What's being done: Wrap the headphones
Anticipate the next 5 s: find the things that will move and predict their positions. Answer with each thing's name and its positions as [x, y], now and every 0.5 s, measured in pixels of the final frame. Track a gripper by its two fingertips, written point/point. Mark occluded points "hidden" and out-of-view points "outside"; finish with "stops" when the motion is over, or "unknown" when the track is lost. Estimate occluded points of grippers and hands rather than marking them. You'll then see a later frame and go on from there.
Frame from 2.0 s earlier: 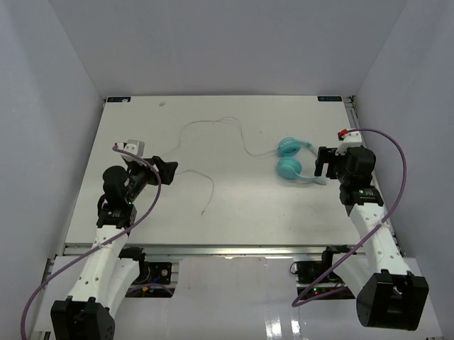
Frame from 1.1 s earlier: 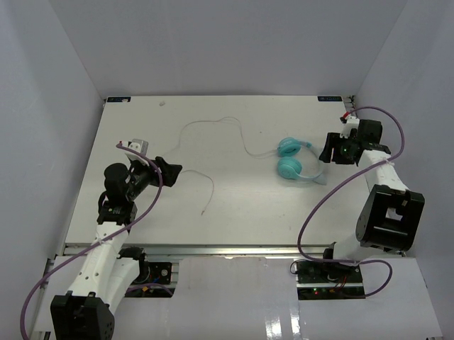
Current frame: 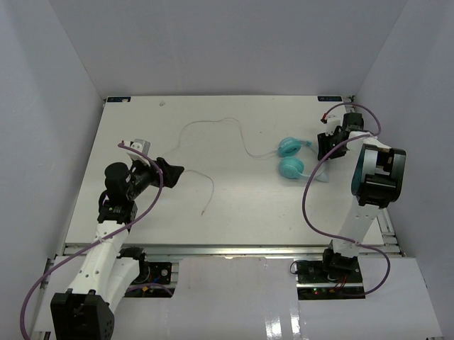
teal cat-ear headphones: [299, 160] [297, 165] [294, 158] [291, 157] [289, 146] [290, 139] [290, 132] [290, 132] [290, 132] [291, 132] [291, 145]
white headphone cable: [206, 147] [206, 149] [204, 157] [203, 165] [209, 166] [214, 163] [219, 161] [220, 163] [220, 165] stops
robot's left gripper: [164, 162]/[183, 167] [178, 163]/[193, 171] [224, 164]/[235, 183] [247, 153]/[256, 174] [255, 171]/[261, 184] [257, 168]/[266, 183] [260, 163]/[269, 174] [256, 172]/[261, 179] [252, 187]/[252, 187] [250, 188]/[250, 188] [253, 185]/[253, 185]
robot's right gripper: [318, 159]/[326, 157] [314, 161]/[315, 161] [311, 148]/[313, 147] [308, 148]/[310, 147] [309, 140]/[310, 140] [309, 132]/[310, 132] stops

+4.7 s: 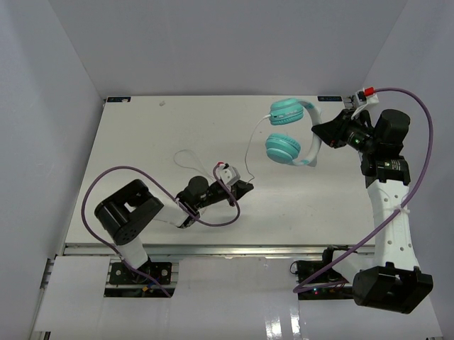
teal cat-ear headphones: [292, 132] [291, 155] [285, 182] [270, 197] [260, 192] [255, 179] [249, 171] [244, 169] [242, 159] [242, 148] [242, 136]
white headphone cable: [221, 165] [216, 169] [214, 164] [210, 161] [207, 157] [208, 153] [212, 151] [212, 151] [210, 153] [210, 158] [218, 158]
robot's left gripper: [254, 186]/[254, 186] [241, 176]/[241, 176] [222, 152]/[222, 152] [229, 121]/[229, 121] [230, 133]/[230, 133] [230, 112]/[230, 112] [230, 113]/[230, 113] [234, 117]/[234, 117] [225, 121]/[225, 121] [227, 139]/[227, 139] [234, 161]/[234, 161]
robot's right gripper: [313, 126]/[315, 126] [309, 134]/[311, 133] [305, 151]/[306, 149] [287, 169]/[288, 167] [269, 168]/[270, 166] [276, 159]/[277, 157] [271, 153]/[273, 152] [264, 154]/[265, 153] [265, 145]/[267, 144] [264, 137]/[265, 136] [267, 126]/[269, 126]

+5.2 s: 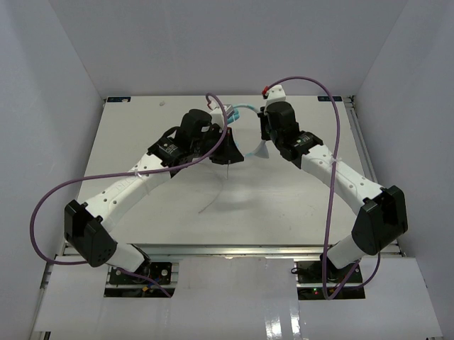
teal cat-ear headphones: [242, 132] [245, 118] [242, 116] [243, 114] [243, 114] [247, 112] [250, 111] [253, 109] [255, 107] stops
white headphone cable: [222, 155] [228, 149] [230, 150] [233, 148] [233, 151] [237, 151] [238, 152] [240, 152] [241, 153] stops
robot's left gripper: [243, 158]/[243, 158] [247, 164]/[247, 164] [251, 162]/[252, 162] [254, 163]/[254, 163] [254, 171]/[254, 171] [262, 170]/[262, 170] [258, 181]/[258, 181] [256, 185]/[256, 185] [255, 190]/[255, 190] stops
robot's right gripper: [265, 124]/[267, 124] [271, 115]/[273, 115] [266, 116]/[268, 116] [270, 114]/[271, 115] [269, 115]/[271, 115] [270, 114]/[272, 114] [275, 112]/[277, 112] [277, 111]/[279, 112] stops

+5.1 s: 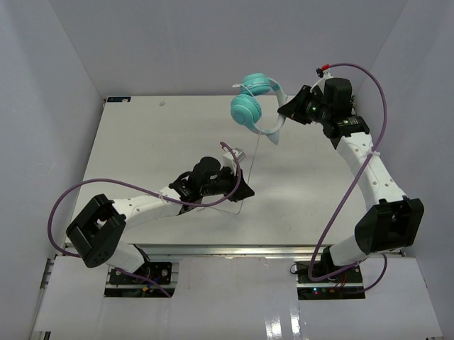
teal cat-ear headphones: [257, 107] [258, 110] [260, 112] [262, 113] [262, 113] [262, 113] [262, 113] [263, 116] [267, 135] [270, 163] [270, 182]
white headphone cable: [244, 154] [248, 156] [249, 159] [250, 160] [250, 162] [252, 165] [251, 165] [249, 165] [239, 166] [233, 166] [229, 166]
robot's left gripper: [254, 193]/[254, 193] [251, 191]/[251, 191] [248, 185]/[248, 185] [245, 185]/[247, 186] [243, 187]/[245, 189] [246, 188]/[248, 189] [249, 188]/[252, 189] [249, 186]/[249, 186] [228, 167]/[228, 167] [219, 145]/[219, 145] [218, 136]/[218, 136]
robot's right gripper: [279, 109]/[281, 110] [279, 108]/[280, 109] [278, 110]/[280, 110] [279, 110]/[280, 110] [279, 109]/[280, 110] [279, 110]/[280, 110] [279, 110]/[280, 110] [279, 110]/[280, 110] [281, 122]/[283, 122] [279, 145]/[280, 143] [275, 160]/[276, 158]

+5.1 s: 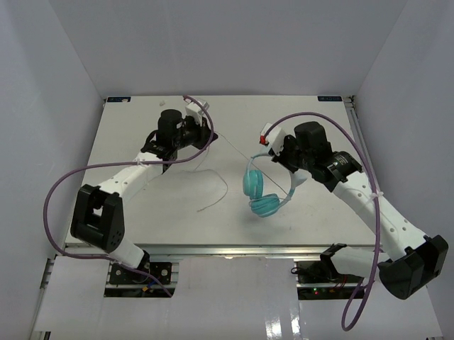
teal cat-ear headphones: [270, 184] [265, 171] [260, 157] [255, 147] [252, 145] [250, 135] [248, 132] [254, 134] [254, 132] [254, 130] [255, 121]
white headphone cable: [228, 166] [233, 168] [238, 172] [243, 177] [243, 181] [248, 179] [248, 179] [252, 179] stops
robot's left gripper: [217, 135]/[217, 135] [220, 133]/[220, 133] [239, 144]/[239, 144] [258, 159]/[258, 159] [265, 163]/[266, 163] [271, 176]/[272, 177] [270, 180]/[271, 180] [286, 168]/[286, 168] [293, 180]/[293, 181] [280, 193]/[281, 193] [271, 193]/[271, 194]
robot's right gripper: [277, 158]/[278, 156] [281, 146]/[283, 144] [282, 137]/[284, 135] [275, 129]/[277, 128] [272, 132]/[274, 131] [273, 126]/[275, 125] [273, 125]/[275, 125] [276, 130]/[278, 129] [277, 129]/[279, 128] [280, 124]/[282, 124] [282, 116]/[284, 116]

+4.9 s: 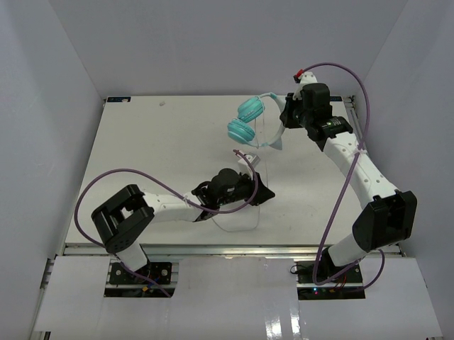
teal cat-ear headphones: [254, 121] [258, 120] [261, 120] [259, 122] [260, 127] [262, 138] [263, 142] [263, 144] [264, 149] [263, 158] [257, 169]
white headphone cable: [254, 177] [251, 179] [252, 177] [243, 172] [243, 159] [238, 159] [238, 158] [241, 157] [244, 152] stops
robot's left gripper: [274, 194]/[275, 194] [265, 192]/[265, 192] [260, 189]/[260, 189] [247, 174]/[248, 174] [237, 151]/[238, 152] [232, 151]/[233, 151] [223, 144]/[225, 145] [214, 142]/[216, 143] [216, 133]/[216, 133] [214, 110]/[214, 110] [219, 110]/[219, 110]
robot's right gripper: [281, 116]/[283, 116] [283, 116]/[285, 116] [284, 116]/[285, 116] [278, 115]/[280, 115] [278, 116]/[279, 115] [278, 125]/[279, 124] [279, 128]/[280, 127] [279, 129]/[280, 128] [280, 130]/[281, 129] [280, 142]/[281, 141] [272, 147]/[274, 145]

